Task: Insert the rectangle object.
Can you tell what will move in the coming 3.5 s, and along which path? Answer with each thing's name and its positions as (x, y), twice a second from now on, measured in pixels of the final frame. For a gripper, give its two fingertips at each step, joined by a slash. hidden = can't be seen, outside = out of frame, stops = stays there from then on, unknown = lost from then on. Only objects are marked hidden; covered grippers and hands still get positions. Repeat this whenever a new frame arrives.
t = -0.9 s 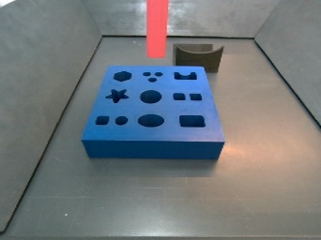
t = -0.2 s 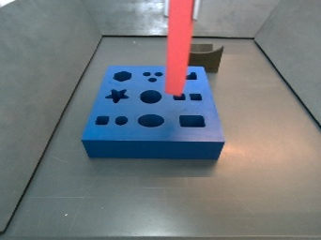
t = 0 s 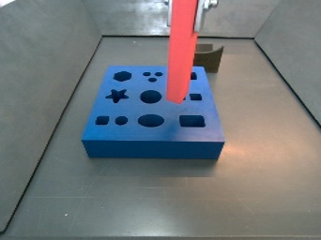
red rectangular block: (181, 48) (179, 60) (192, 76) (199, 80) (208, 78) (202, 78) (198, 84) (197, 88)
gripper: (199, 27)/(171, 22) (192, 50)/(170, 41) (202, 68)/(186, 56) (204, 73)/(195, 59) (211, 71)/(206, 57) (204, 71)/(200, 57) (197, 74)/(194, 60) (198, 94)/(195, 80)

